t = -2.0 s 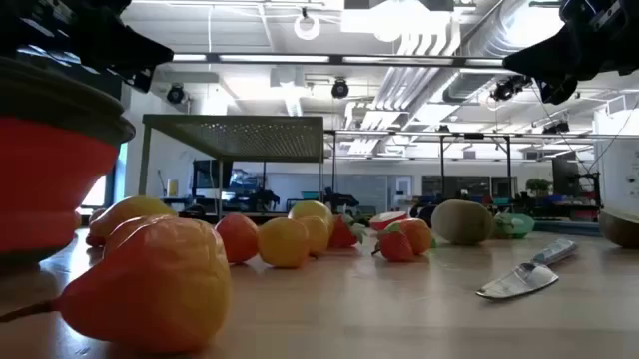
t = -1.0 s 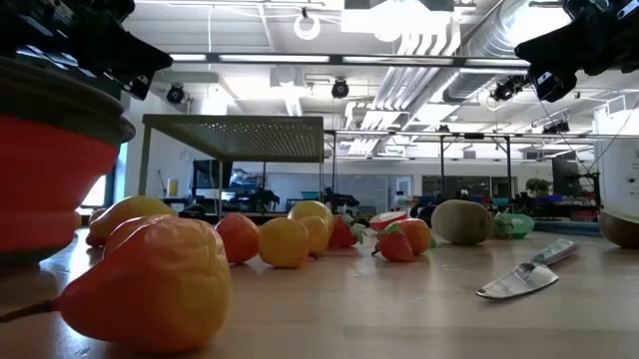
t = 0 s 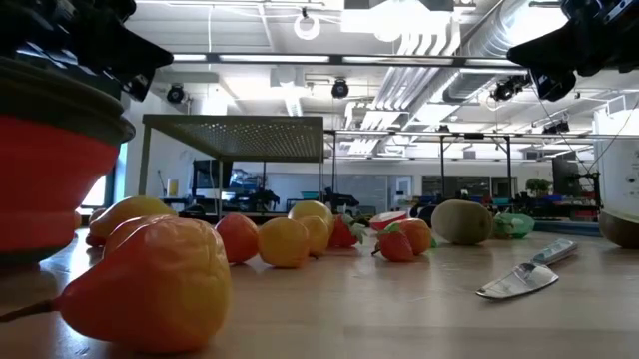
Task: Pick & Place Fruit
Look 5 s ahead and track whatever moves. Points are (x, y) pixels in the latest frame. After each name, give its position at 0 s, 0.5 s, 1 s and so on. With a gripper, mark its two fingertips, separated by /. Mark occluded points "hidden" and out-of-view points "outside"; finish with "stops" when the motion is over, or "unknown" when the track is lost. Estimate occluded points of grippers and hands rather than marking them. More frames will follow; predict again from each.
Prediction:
robot's left gripper: (172, 60)/(172, 60) (180, 56)/(180, 56) (177, 48)/(177, 48) outside outside outside outside outside outside outside outside
robot's right gripper: (508, 57)/(508, 58) (506, 60)/(506, 60) (506, 60)/(506, 60) (506, 60)/(506, 60) (503, 64)/(502, 65) (502, 69)/(502, 70) (503, 76)/(503, 76) (505, 86)/(505, 86) stops

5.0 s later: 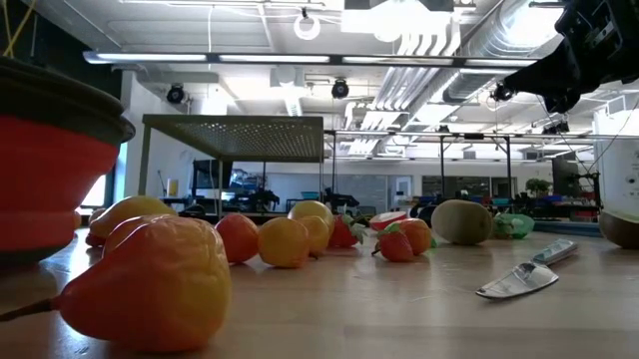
red and grey colander: (48, 158) (54, 158) (54, 158) (43, 154) (26, 120) (52, 77) (70, 53) (76, 57) (79, 58) (100, 64) (135, 74)

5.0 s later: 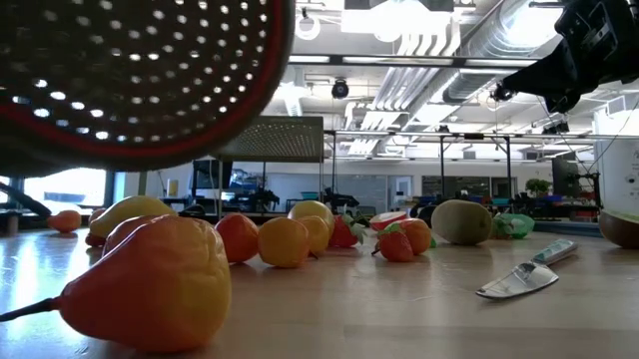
red and grey colander: (135, 74) (191, 64) (248, 55) (305, 45) (285, 71) (281, 94) (286, 102) (289, 101) (285, 104) stops
robot's left gripper: outside outside outside (307, 9)/(308, 8) (294, 51)/(294, 51) (292, 89)/(292, 90) (291, 89)/(292, 89) (293, 89)/(294, 90) (289, 93)/(289, 93) stops

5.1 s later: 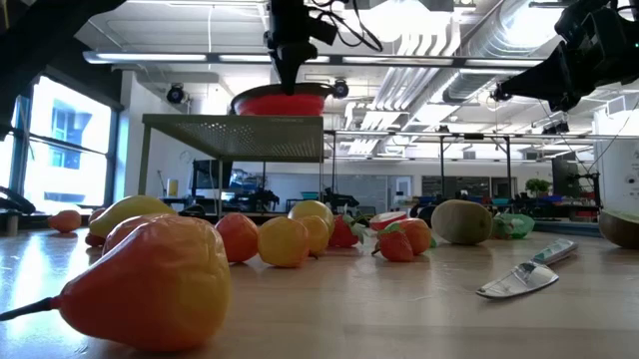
robot's left gripper: (284, 96)/(284, 96) (283, 105)/(283, 106) (275, 113)/(275, 114) (275, 109)/(278, 114) (299, 72)/(307, 72) (345, 47)/(359, 41) outside (401, 1)/(402, 1) (436, 60)/(437, 59) (418, 88)/(420, 88) (304, 70)/(305, 69)

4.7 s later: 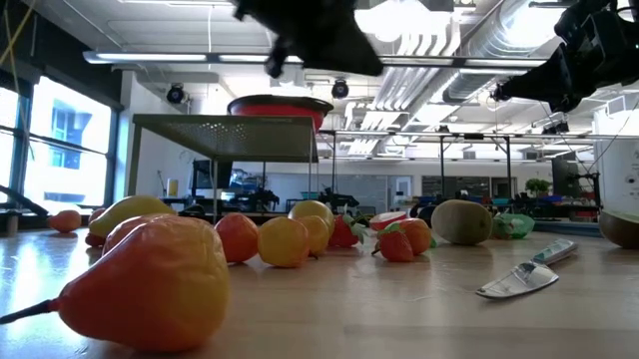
robot's left gripper: (373, 69)/(374, 69) (283, 71)/(284, 71) (261, 47)/(261, 46) (246, 48)/(246, 48) (236, 74)/(236, 73) (231, 82)/(231, 82) stops
robot's right gripper: (502, 93)/(502, 93) (502, 91)/(502, 92) (490, 82)/(490, 82) (460, 58)/(460, 58) (435, 68)/(436, 68) (419, 46)/(419, 46) (364, 71)/(364, 71) (341, 121)/(341, 121) (330, 136)/(330, 136) (327, 138)/(327, 138) (314, 122)/(314, 122)

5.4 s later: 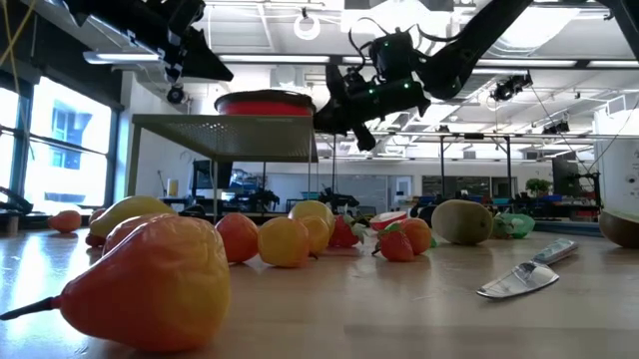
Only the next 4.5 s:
robot's left gripper: (232, 80)/(233, 79) (232, 81)/(232, 80) (232, 81)/(232, 80) (229, 85)/(229, 85) (229, 86)/(229, 86) (229, 86)/(229, 86) (231, 73)/(231, 72) (235, 51)/(235, 50) (228, 39)/(228, 38) (228, 39)/(228, 38)
robot's right gripper: (306, 123)/(306, 123) (305, 127)/(305, 127) (311, 137)/(311, 137) (337, 113)/(337, 113) (371, 104)/(371, 104) (410, 96)/(410, 96) (415, 97)/(415, 97) (443, 108)/(443, 108) (449, 101)/(449, 101) (439, 99)/(440, 100)

